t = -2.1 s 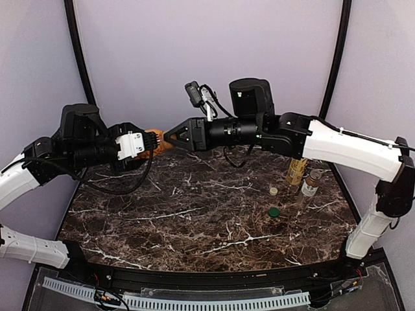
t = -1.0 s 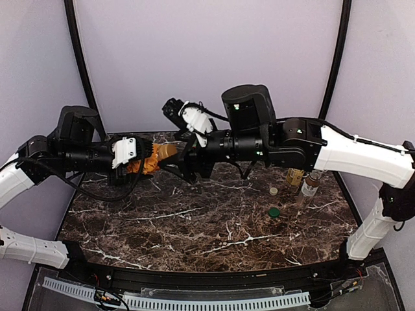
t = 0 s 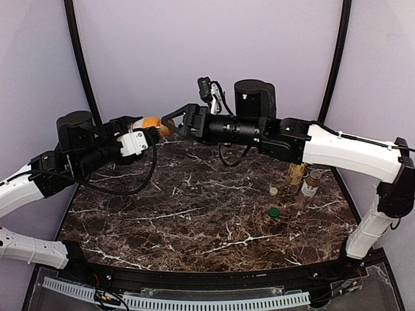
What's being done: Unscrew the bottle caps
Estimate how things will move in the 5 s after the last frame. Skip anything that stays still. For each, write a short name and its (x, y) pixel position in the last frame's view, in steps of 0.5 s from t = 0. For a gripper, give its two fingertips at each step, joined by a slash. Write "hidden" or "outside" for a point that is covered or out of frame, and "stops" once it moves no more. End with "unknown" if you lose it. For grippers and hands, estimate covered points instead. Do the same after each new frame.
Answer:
orange juice bottle: (148, 128) (148, 127) (150, 130) (149, 145) (146, 166) (147, 175) (152, 158) (152, 143) (152, 141) (149, 149) (145, 171)
gold bottle cap: (168, 127) (167, 126) (169, 130) (170, 142) (168, 164) (170, 173) (172, 157) (172, 143) (172, 141) (170, 148) (166, 171)
robot's left gripper: (140, 118)/(148, 140) (140, 117)/(148, 139) (142, 119)/(149, 142) (146, 129)/(151, 153) (151, 161)/(149, 186) (152, 170)/(149, 195) (150, 146)/(154, 169) (146, 132)/(152, 154) (145, 130)/(151, 153) (146, 133)/(152, 155) (148, 164)/(146, 189)
robot's right gripper: (163, 121)/(178, 128) (163, 125)/(171, 129) (165, 126)/(171, 128) (164, 142)/(170, 137) (166, 179)/(166, 162) (170, 197)/(164, 156) (172, 137)/(194, 113) (171, 134)/(187, 137) (167, 138)/(176, 141) (166, 143)/(173, 143) (162, 184)/(164, 167)

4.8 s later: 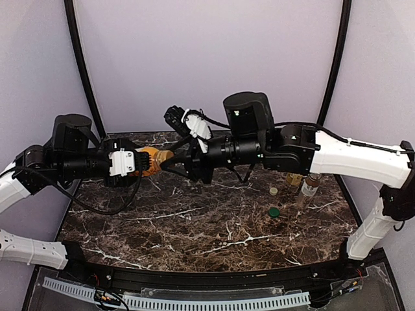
orange juice bottle: (145, 161) (145, 187) (148, 194) (137, 169) (128, 159) (128, 160) (128, 161) (130, 161) (130, 162) (130, 161) (133, 165)
gold bottle cap: (166, 159) (167, 190) (175, 171) (224, 181) (262, 221) (267, 231) (270, 236) stops
robot's left gripper: (146, 151)/(148, 175) (150, 182)/(144, 206) (150, 183)/(144, 208) (142, 161)/(145, 184) (128, 157)/(135, 177) (129, 158)/(135, 178) (131, 160)/(136, 180) stops
robot's right gripper: (161, 167)/(166, 155) (166, 206)/(162, 190) (171, 182)/(170, 164) (224, 127)/(233, 119) (259, 226)/(267, 221) (264, 238)/(276, 232) (218, 201)/(242, 184) (129, 150)/(148, 126) (127, 147)/(137, 138) (127, 153)/(138, 142) (132, 152)/(140, 145)

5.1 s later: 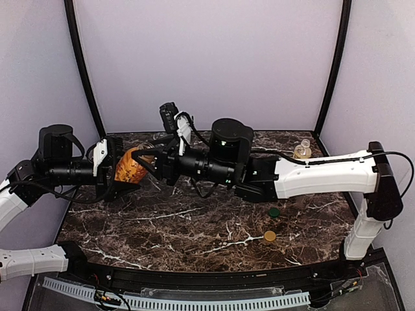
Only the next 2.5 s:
orange juice bottle: (133, 165) (216, 168) (256, 198) stops
robot's left gripper: (134, 158)/(139, 184) (110, 155)/(126, 180) (87, 175)/(108, 182) (78, 175)/(100, 178) stops
robot's right gripper: (135, 153)/(143, 146) (217, 165)/(227, 159) (249, 187)/(258, 183) (248, 188)/(266, 181) (256, 145)/(282, 138) (341, 142)/(365, 150)

